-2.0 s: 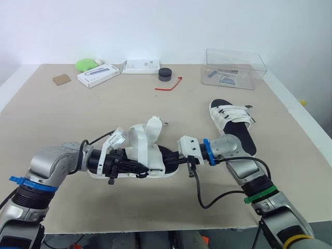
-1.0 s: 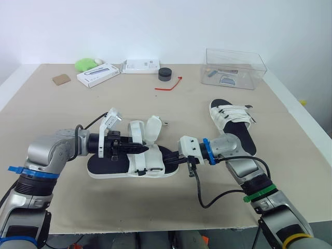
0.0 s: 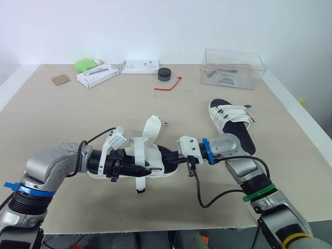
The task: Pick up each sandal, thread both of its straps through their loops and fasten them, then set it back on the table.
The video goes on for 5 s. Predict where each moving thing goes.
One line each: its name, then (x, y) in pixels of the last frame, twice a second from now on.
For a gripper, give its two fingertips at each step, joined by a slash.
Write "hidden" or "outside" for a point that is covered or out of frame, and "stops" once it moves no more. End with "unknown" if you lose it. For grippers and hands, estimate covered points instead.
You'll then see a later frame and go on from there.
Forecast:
left gripper: (151, 172)/(149, 164) (133, 185)/(131, 161) (141, 187)/(138, 170) (148, 188)/(144, 179) (144, 215)/(143, 213) (137, 229)/(134, 209) (116, 185)/(123, 157) (140, 198)/(155, 176) (149, 167)/(151, 165) (140, 141)/(138, 140) (137, 143)/(135, 142)

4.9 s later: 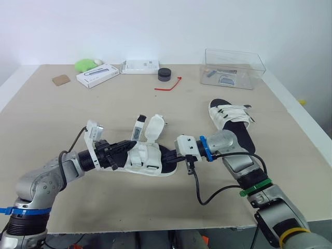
left gripper: (136, 142)/(135, 142) (140, 144)/(138, 143) (137, 140)/(130, 134) (138, 136)/(135, 133) (141, 134)/(140, 133) (145, 134)/(143, 133) (148, 134)/(146, 133) (154, 130)/(152, 129) (161, 122)/(159, 122) (169, 115)/(166, 115) (165, 126)/(163, 124)

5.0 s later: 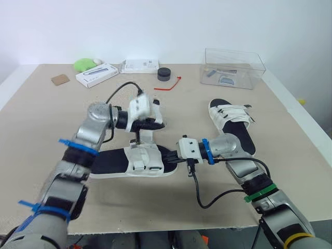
left gripper: (165, 126)/(163, 124) (153, 131)/(154, 129) (153, 134)/(154, 132) (155, 134)/(157, 132) (165, 125)/(166, 123) (162, 146)/(167, 125) (150, 151)/(151, 124) (164, 157)/(157, 136) (175, 157)/(166, 146) (170, 150)/(168, 148) (164, 154)/(162, 153)

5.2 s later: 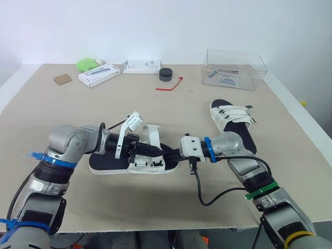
left gripper: (164, 153)/(162, 151) (163, 158)/(161, 156) (164, 147)/(162, 145) (163, 150)/(161, 148) (162, 153)/(160, 152) (163, 156)/(161, 155) (166, 161)/(164, 159) (167, 161)/(165, 159) (166, 175)/(161, 161) (167, 157)/(162, 146) (170, 144)/(167, 143)

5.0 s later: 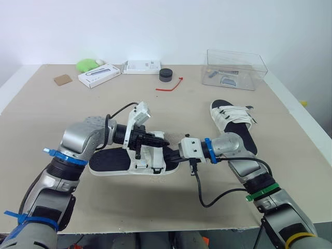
black sandal with white straps: (135, 158) (136, 159) (136, 159) (136, 157) (139, 153) (140, 153) (140, 153) (141, 153) (141, 153) (140, 154) (136, 158)
left gripper: (170, 144)/(167, 143) (167, 163)/(165, 158) (156, 168)/(155, 154) (148, 171)/(147, 150) (156, 179)/(144, 162) (157, 178)/(145, 162) (157, 179)/(149, 167) (157, 179)/(152, 173) (153, 188)/(151, 186) (148, 204)/(147, 202) (148, 211)/(146, 208)

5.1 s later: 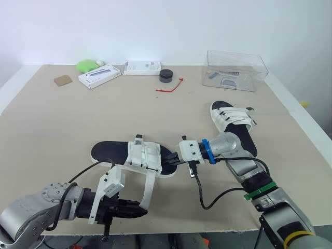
left gripper: (148, 212)/(146, 209) (126, 204)/(131, 172) (137, 196)/(153, 173) (149, 187)/(157, 176) (159, 174)/(159, 172) (159, 150)/(157, 148) (155, 148)/(153, 146) (155, 146)/(153, 144) (160, 141)/(158, 136) (158, 143)/(157, 139) (154, 148)/(152, 147)

